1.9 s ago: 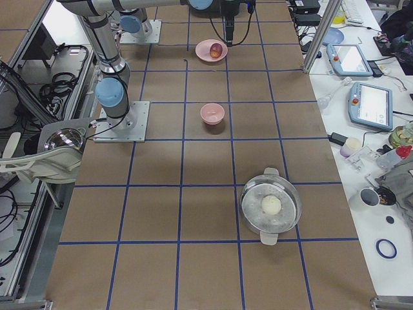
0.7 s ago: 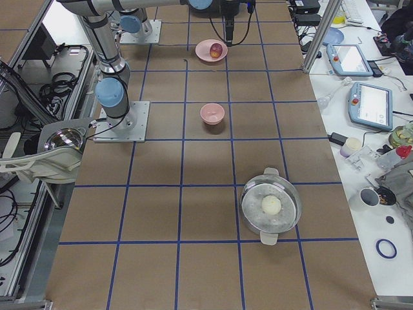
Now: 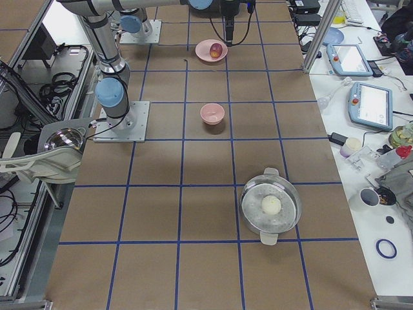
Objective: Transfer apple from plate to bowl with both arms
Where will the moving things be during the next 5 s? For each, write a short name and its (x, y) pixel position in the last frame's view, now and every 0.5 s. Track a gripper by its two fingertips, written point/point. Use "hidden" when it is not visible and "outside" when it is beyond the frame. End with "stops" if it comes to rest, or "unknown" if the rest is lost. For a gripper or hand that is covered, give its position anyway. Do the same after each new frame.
robot's left gripper: outside outside outside (217, 5)/(218, 12) (216, 22)/(217, 30) (217, 30)/(218, 38) (217, 34)/(217, 42) (215, 37)/(215, 45) (216, 42)/(216, 50) (216, 45)/(216, 53) (215, 49)/(215, 57)

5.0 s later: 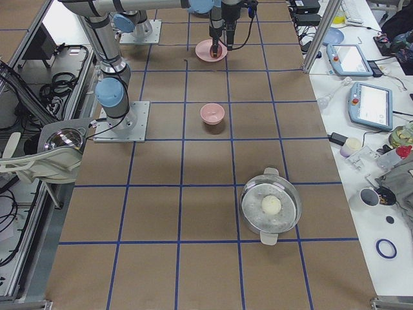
red apple: (216, 50) (216, 50) (217, 48) (218, 45) (220, 43) (221, 41) hidden hidden hidden (217, 65) (215, 71)
small pink bowl: (212, 114) (212, 114) (212, 114) (212, 114) (215, 108) (217, 99) (215, 88) (213, 81) stops
robot's left gripper: (215, 49)/(215, 57) (215, 50)/(215, 56) (217, 46)/(217, 52) (218, 43)/(218, 50) (219, 42)/(218, 49) (220, 41)/(219, 48) (221, 41)/(220, 47) (221, 44)/(221, 50) (219, 50)/(221, 56) (215, 64)/(218, 69) (212, 75)/(215, 80)
robot's right gripper: (229, 37)/(229, 49) (227, 72)/(228, 86) (217, 104)/(218, 119) (212, 118)/(213, 126) (214, 122)/(214, 123) (219, 106)/(219, 107) (214, 89)/(214, 90) (217, 83)/(217, 90) (231, 67)/(231, 81) (229, 40)/(230, 54) (228, 37)/(229, 50)

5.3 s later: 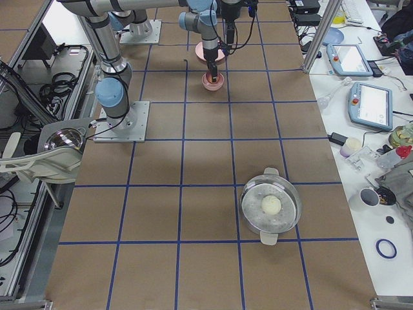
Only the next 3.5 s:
robot's left gripper: (211, 76)/(214, 82) (212, 69)/(216, 77) (219, 52)/(223, 60) (224, 25)/(225, 33) (225, 2)/(227, 9) outside outside outside

